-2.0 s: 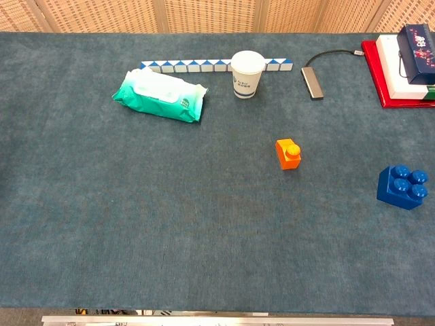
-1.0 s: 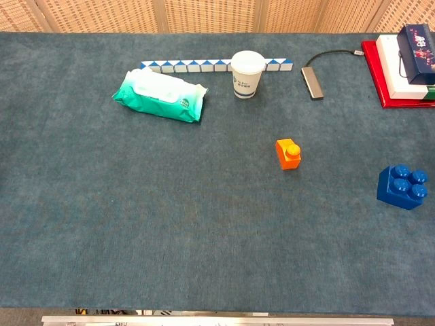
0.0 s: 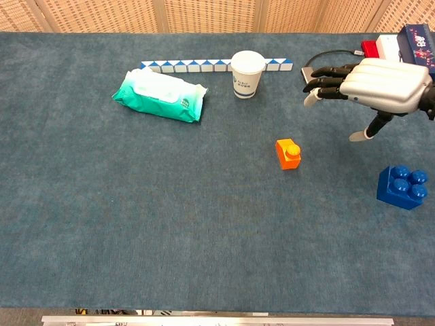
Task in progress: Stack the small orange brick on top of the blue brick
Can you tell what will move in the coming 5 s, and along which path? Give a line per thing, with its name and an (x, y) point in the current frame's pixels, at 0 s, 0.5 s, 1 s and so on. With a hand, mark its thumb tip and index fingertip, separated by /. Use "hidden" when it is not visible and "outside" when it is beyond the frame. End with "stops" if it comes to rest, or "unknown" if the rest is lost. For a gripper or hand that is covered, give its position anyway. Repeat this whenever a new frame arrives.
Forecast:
small orange brick: (288, 154) (288, 154) (288, 154) (288, 154) (288, 154) (288, 154) (295, 152) (301, 148) (318, 148) (347, 155) (369, 162)
five-fingered robot hand: (351, 139)/(305, 105) (326, 141)/(283, 122) (321, 145)/(277, 134) (315, 152)/(273, 144) (311, 156)/(268, 149) (308, 158)/(269, 152) (310, 156)/(283, 152) (313, 152)/(290, 147) (331, 152)/(306, 145) (361, 160)/(334, 151) (383, 168)/(356, 158)

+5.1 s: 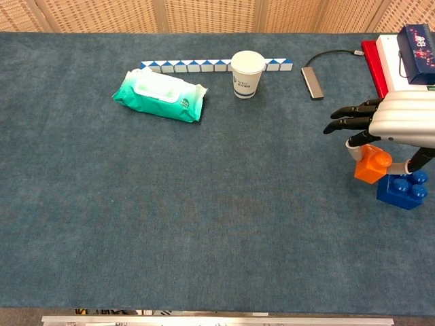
small orange brick: (372, 164) (389, 164) (402, 165) (407, 168) (408, 171) (406, 174) (409, 176) (409, 181) stops
five-fingered robot hand: (387, 169)/(360, 160) (404, 170)/(375, 161) (418, 170)/(389, 161) (423, 173)/(394, 164) (423, 177)/(394, 167) (421, 179)/(394, 169) (424, 181)/(396, 171) (423, 187)/(396, 177) (425, 188)/(397, 178) (427, 186)/(386, 165) (430, 171)/(376, 132)

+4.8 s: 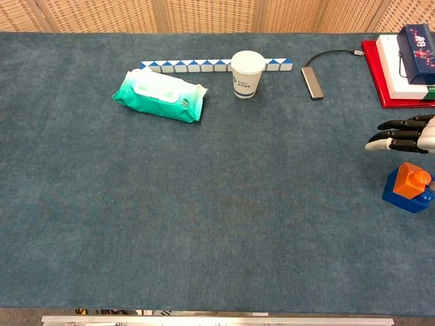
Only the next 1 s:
five-fingered robot hand: (430, 186)/(366, 147) (429, 149)/(391, 110) outside

